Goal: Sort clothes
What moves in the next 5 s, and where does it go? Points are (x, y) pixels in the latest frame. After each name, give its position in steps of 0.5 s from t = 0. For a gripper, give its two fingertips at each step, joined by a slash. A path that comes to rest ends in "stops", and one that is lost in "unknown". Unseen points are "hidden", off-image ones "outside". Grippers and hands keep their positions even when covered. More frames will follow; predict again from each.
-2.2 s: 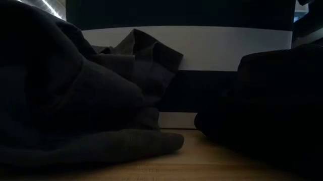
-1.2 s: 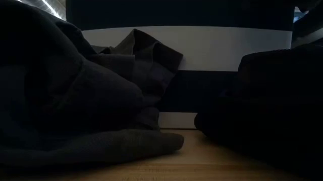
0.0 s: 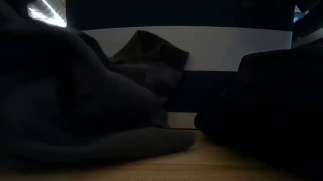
gray garment: (83, 94) (110, 101) (116, 101) (95, 95) (62, 81) (58, 53) hidden hidden hidden hidden hidden
black garment: (273, 108) (275, 110) (281, 110) (284, 111) stops
navy and white striped basket: (180, 61) (189, 65) (190, 64) (190, 63) stops
left gripper: (13, 50)/(40, 45) (58, 85)/(78, 80) (79, 87)/(90, 83) (59, 74)/(67, 71) (23, 55)/(30, 53) outside outside outside outside outside outside

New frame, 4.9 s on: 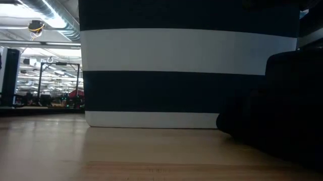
black garment: (284, 111) (284, 111) (284, 111) (284, 111) (284, 111) (284, 111) (284, 111) (284, 111) (284, 105) (286, 91) (281, 76)

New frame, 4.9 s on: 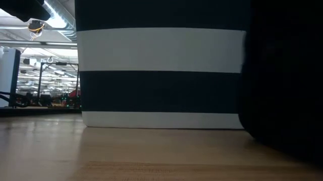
black garment: (287, 80) (260, 58) (121, 28) hidden hidden hidden hidden hidden hidden hidden hidden
left gripper: outside outside outside outside outside outside outside (114, 31)/(124, 16) (113, 34)/(123, 19) (109, 34)/(118, 19) (105, 35)/(113, 20)

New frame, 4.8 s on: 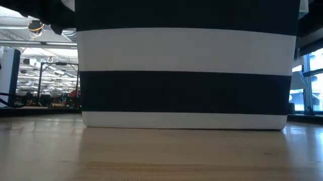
left gripper: (106, 33)/(114, 18) (103, 38)/(111, 23) (103, 38)/(111, 23) (103, 38)/(111, 23) (103, 39)/(111, 25) (104, 49)/(110, 35) (106, 55)/(110, 43) (106, 51)/(110, 39) stops
right gripper: outside (262, 28)/(257, 15) (262, 43)/(257, 30) (262, 49)/(257, 37) (262, 56)/(257, 43) (262, 60)/(257, 48) stops

